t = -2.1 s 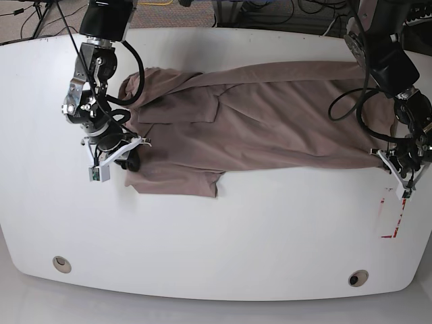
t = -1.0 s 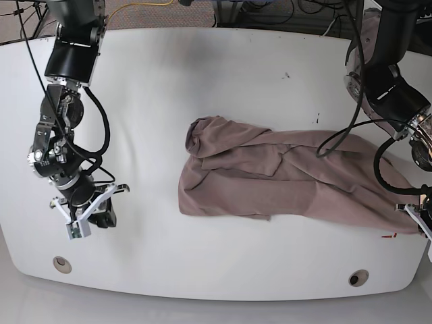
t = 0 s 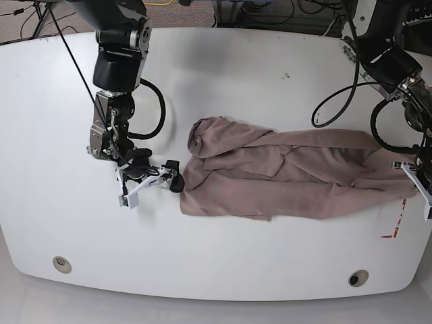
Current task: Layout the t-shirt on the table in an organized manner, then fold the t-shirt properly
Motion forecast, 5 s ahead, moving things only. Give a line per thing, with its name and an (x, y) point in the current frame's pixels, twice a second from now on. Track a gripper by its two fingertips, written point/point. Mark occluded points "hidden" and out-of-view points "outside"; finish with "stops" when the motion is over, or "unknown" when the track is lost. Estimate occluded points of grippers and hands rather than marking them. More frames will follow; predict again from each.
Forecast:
mauve t-shirt: (287, 173) (287, 173) (287, 173) (282, 174) (265, 176) (240, 195) (241, 268) (235, 291) (237, 284) (234, 292) (224, 243)
robot's left gripper: (421, 190)/(420, 190) (420, 186)/(419, 186) (420, 186)/(419, 186) (418, 182)/(417, 182) (398, 196)/(397, 195) (381, 242)/(380, 241) (407, 306)/(405, 306) (409, 322)/(408, 322) (410, 323)/(408, 323) outside (397, 276)/(396, 276)
robot's right gripper: (178, 192)/(152, 186) (201, 191)/(175, 185) (222, 187)/(196, 183) (204, 187)/(203, 186) (165, 201)/(164, 201) (113, 242)/(112, 242) (69, 302)/(68, 302) outside (52, 323)/(50, 323) outside (58, 269)/(56, 269)

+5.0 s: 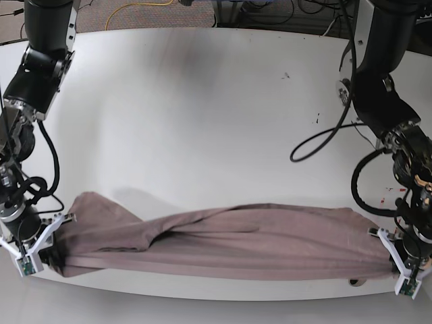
mauve t-shirt: (224, 243) (229, 155) (233, 132) (234, 124) (236, 116) (238, 109) stops
robot's left gripper: (397, 276)/(396, 276) (387, 190)/(386, 189) (389, 136)/(388, 135) (392, 115)/(391, 114) (399, 109)/(398, 109) (400, 109)/(399, 109) (400, 109)/(399, 109) (399, 110)/(398, 110) (399, 111)/(398, 110) (400, 115)/(399, 114) (401, 119)/(400, 119)
robot's right gripper: (58, 269)/(56, 269) (85, 185)/(84, 186) (103, 141)/(101, 141) (115, 108)/(113, 108) (119, 91)/(118, 91) (127, 82)/(111, 86) (133, 104)/(117, 107) (136, 110)/(121, 112) (132, 116)/(117, 117) (125, 117)/(124, 117) (120, 126)/(118, 126)

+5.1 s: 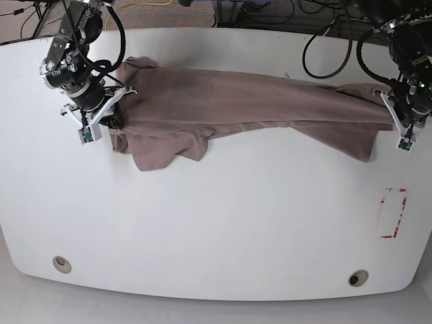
mauve t-shirt: (238, 110) (241, 118) (238, 130) (231, 162) (232, 211) (234, 265) (228, 277) (221, 262) (216, 230) (221, 184) (227, 155)
robot's left gripper: (401, 122)/(400, 121) (395, 162)/(394, 162) (398, 163)/(397, 163) (410, 213)/(409, 213) (414, 282)/(412, 282) outside outside outside (385, 274)/(384, 274) (373, 196)/(371, 195) (376, 132)/(375, 131)
robot's right gripper: (119, 127)/(118, 127) (116, 146)/(114, 147) (113, 169)/(112, 170) (88, 214)/(86, 214) (74, 276)/(73, 277) outside outside outside (40, 256)/(39, 257) (63, 178)/(62, 178) (92, 124)/(91, 125)

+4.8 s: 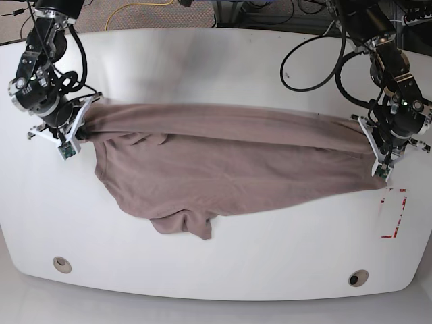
mauve t-shirt: (226, 159) (229, 149) (232, 139) (237, 130) (242, 123) (242, 122) (242, 122) (242, 123) (242, 124) (220, 126) (208, 126)
robot's left gripper: (377, 155)/(376, 154) (379, 113)/(378, 112) (382, 99)/(381, 99) (393, 97)/(392, 97) (400, 97)/(390, 92) (408, 101)/(388, 92) (422, 135)/(401, 128) (410, 141)/(391, 136) (390, 136)/(384, 134) (375, 145)/(370, 143) (364, 154)/(357, 151)
robot's right gripper: (83, 141)/(81, 142) (99, 109)/(98, 110) (100, 96)/(99, 97) (103, 80)/(101, 80) (118, 63)/(97, 72) (110, 73)/(85, 82) (114, 126)/(89, 133) (142, 146)/(130, 150) (146, 151)/(142, 152) (117, 146)/(113, 146) (98, 139)/(95, 139)

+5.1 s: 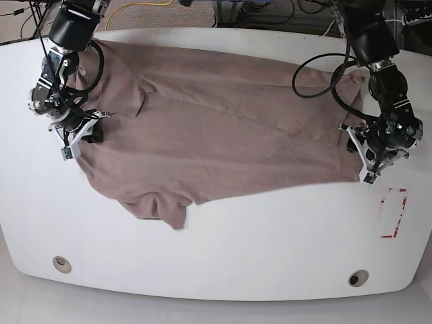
robot's left gripper: (365, 156)/(353, 151) (357, 163)/(336, 155) (344, 154)/(324, 145) (336, 154)/(316, 144) (337, 148)/(317, 139) (341, 147)/(321, 137) (332, 141)/(327, 139) (334, 146)/(329, 144) (334, 145)/(329, 143) (338, 148)/(326, 142) (336, 148)/(324, 143)

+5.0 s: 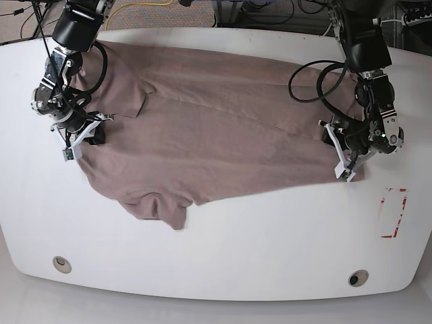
robot's left gripper: (336, 148)/(324, 143) (331, 147)/(328, 145) (330, 152)/(330, 152) (342, 157)/(341, 157) (347, 133)/(346, 132) (343, 76)/(342, 76) (352, 53)/(351, 53) (365, 41)/(363, 40) (364, 100)/(353, 92) (388, 161)/(375, 157) (349, 163)/(338, 158)
robot's right gripper: (102, 140)/(98, 141) (102, 140)/(98, 141) (102, 140)/(98, 141) (102, 140)/(98, 141) (102, 140)/(98, 141) (102, 140)/(98, 141) (105, 142)/(101, 143) (107, 144)/(103, 144) (111, 138)/(90, 142) (127, 151)/(105, 157) (132, 146)/(129, 146)

